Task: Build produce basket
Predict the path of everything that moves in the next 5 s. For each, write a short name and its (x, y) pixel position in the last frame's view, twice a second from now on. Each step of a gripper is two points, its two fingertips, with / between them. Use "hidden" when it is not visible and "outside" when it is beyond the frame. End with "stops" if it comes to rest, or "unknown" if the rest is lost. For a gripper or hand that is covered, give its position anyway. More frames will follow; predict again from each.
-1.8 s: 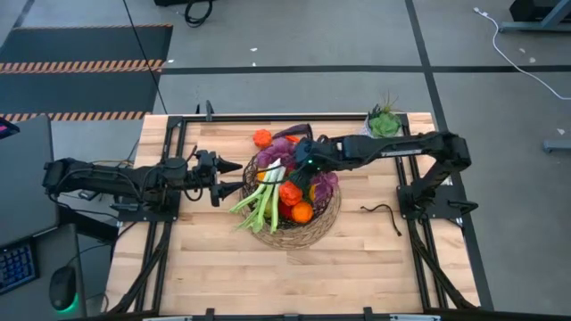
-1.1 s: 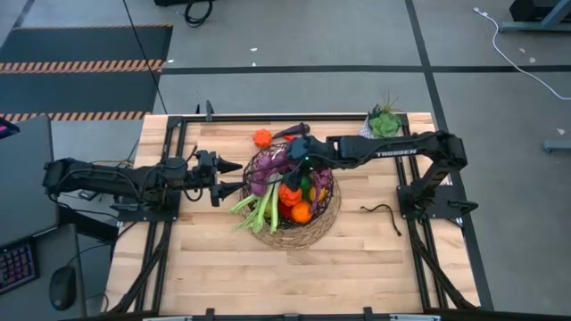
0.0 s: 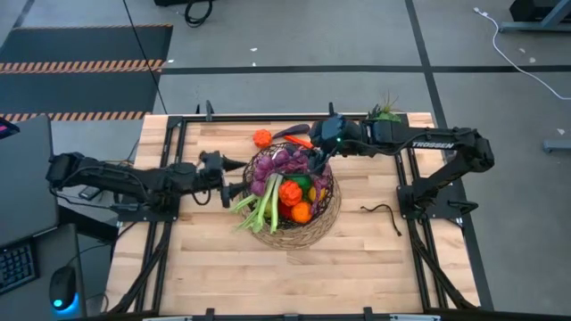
robot's left gripper: (248, 165)/(253, 183) (240, 131)/(249, 146) (244, 129)/(248, 140) (242, 126)/(246, 136) (242, 127)/(246, 137) (243, 122)/(248, 131) (247, 123)/(251, 133) (248, 124)/(253, 129) (250, 110)/(251, 109) (251, 109)/(250, 106) (252, 100)/(249, 98)
robot's right gripper: (301, 152)/(309, 137) (303, 132)/(311, 117) (309, 110)/(318, 99) (307, 111)/(316, 106) (301, 115)/(310, 108) (305, 122)/(311, 111) (302, 133)/(306, 122) (301, 129)/(305, 118) (307, 130)/(313, 121) (301, 135)/(305, 125) (299, 142)/(303, 132)

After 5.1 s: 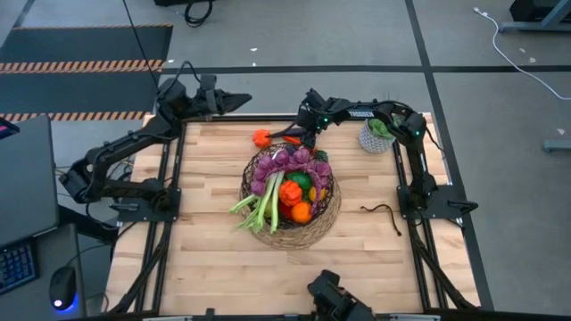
dark purple eggplant: (291, 133) (293, 132) (308, 119) (304, 136) (296, 145) (295, 160) (293, 175) stops
robot's left gripper: (252, 98)/(249, 96) (254, 100)/(251, 99) (256, 100)/(252, 100) (246, 80)/(247, 79) (246, 78)/(246, 77) (253, 86)/(254, 88) (256, 89)/(255, 90) (259, 94)/(258, 95) (259, 96)/(259, 97) (259, 99)/(261, 99) (260, 102)/(262, 102)
robot's right gripper: (299, 141)/(303, 132) (304, 137)/(306, 132) (319, 125)/(322, 119) (317, 144)/(319, 137) (309, 156)/(313, 150) (314, 173)/(317, 166) (312, 175)/(317, 164) (316, 141)/(326, 133) (309, 138)/(317, 133) (312, 147)/(318, 141) (307, 150)/(311, 142)

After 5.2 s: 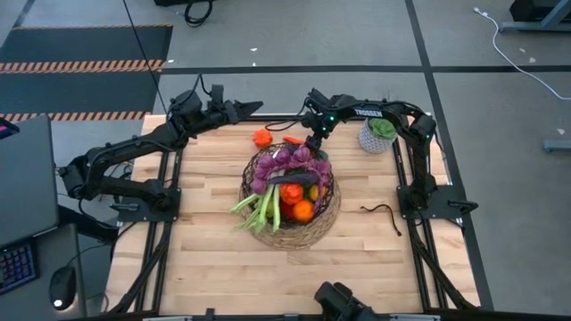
orange carrot: (305, 145) (307, 141) (314, 137) (313, 141) (312, 143) (311, 138) (313, 131) (315, 126) (303, 142) (285, 168) (279, 184)
robot's left gripper: (260, 103)/(262, 102) (261, 104)/(263, 104) (261, 104)/(263, 103) (259, 100)/(261, 101) (261, 104)/(263, 105) (264, 110)/(266, 110) (264, 112)/(267, 112) (262, 108)/(265, 108) (257, 100)/(259, 99) (253, 88)/(253, 88) (250, 81)/(250, 83)
robot's right gripper: (307, 149)/(311, 141) (309, 144)/(313, 139) (317, 139)/(320, 136) (321, 124)/(323, 121) (314, 140)/(319, 135) (314, 149)/(319, 144) (316, 143)/(320, 139) (321, 135)/(325, 131) (305, 148)/(309, 144) (291, 180)/(295, 176) (283, 198)/(287, 193)

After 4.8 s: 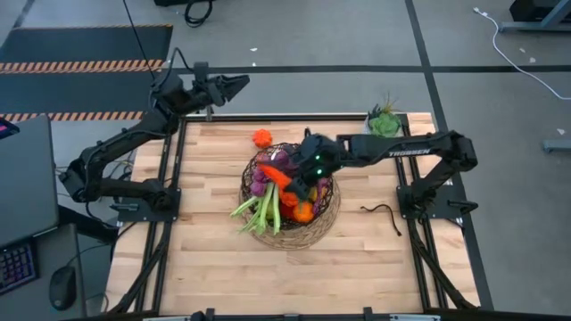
orange carrot: (280, 181) (278, 188) (277, 196) stops
robot's left gripper: (249, 77)/(249, 79) (250, 82)/(251, 86) (243, 102)/(249, 102) (253, 122)/(260, 121) (245, 128)/(255, 129) (249, 123)/(256, 135) (255, 118)/(261, 129) (253, 129)/(258, 140) (255, 130)/(260, 142) (259, 134)/(264, 146) (264, 134)/(268, 147)
robot's right gripper: (284, 191)/(288, 186) (284, 203)/(288, 197) (282, 203)/(290, 195) (284, 196)/(293, 191) (294, 192)/(304, 187) (299, 197)/(308, 192) stops

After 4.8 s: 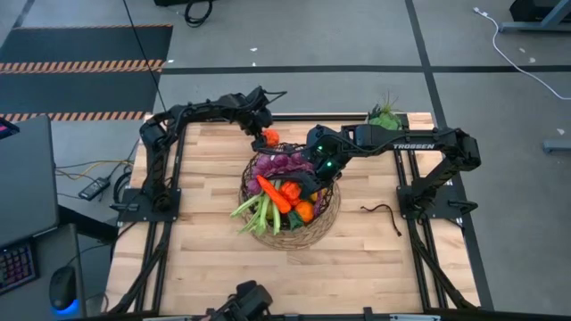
small orange pumpkin: (269, 138) (272, 138) (280, 134) (292, 129) (297, 133) (296, 138) stops
robot's left gripper: (262, 134)/(266, 146) (266, 132)/(270, 145) (267, 135)/(269, 141) (264, 136)/(264, 137) (277, 97)/(282, 107) (266, 97)/(274, 108) (248, 88)/(257, 98) (246, 92)/(254, 101) (247, 94)/(255, 103) (248, 97)/(256, 106) (248, 103)/(256, 112)
robot's right gripper: (300, 199)/(309, 195) (300, 199)/(309, 195) (300, 199)/(309, 195) (301, 199)/(309, 195) (311, 167)/(320, 164) (311, 135)/(322, 131) (297, 137)/(311, 135) (294, 139)/(308, 138) (290, 133)/(304, 133) (285, 140)/(299, 139) (286, 138)/(298, 138)

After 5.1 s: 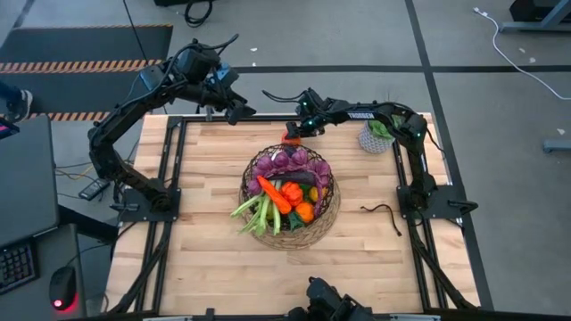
small orange pumpkin: (292, 138) (291, 123) (292, 137) (289, 157) (283, 179) stops
robot's left gripper: (248, 103)/(256, 112) (248, 103)/(256, 112) (247, 102)/(256, 111) (248, 100)/(257, 109) (255, 106)/(263, 116) (256, 108)/(263, 118) (260, 100)/(268, 109) (262, 101)/(272, 108) (279, 99)/(285, 106) (282, 109)/(283, 110) (261, 122)/(261, 122)
robot's right gripper: (287, 138)/(297, 137) (288, 122)/(297, 122) (288, 117)/(293, 117) (290, 160)/(296, 154) (279, 182)/(286, 174) (280, 172)/(289, 164) (302, 131)/(314, 126) (314, 126)/(325, 121) (336, 122)/(346, 117) (356, 119)/(368, 115) (366, 125)/(368, 125)

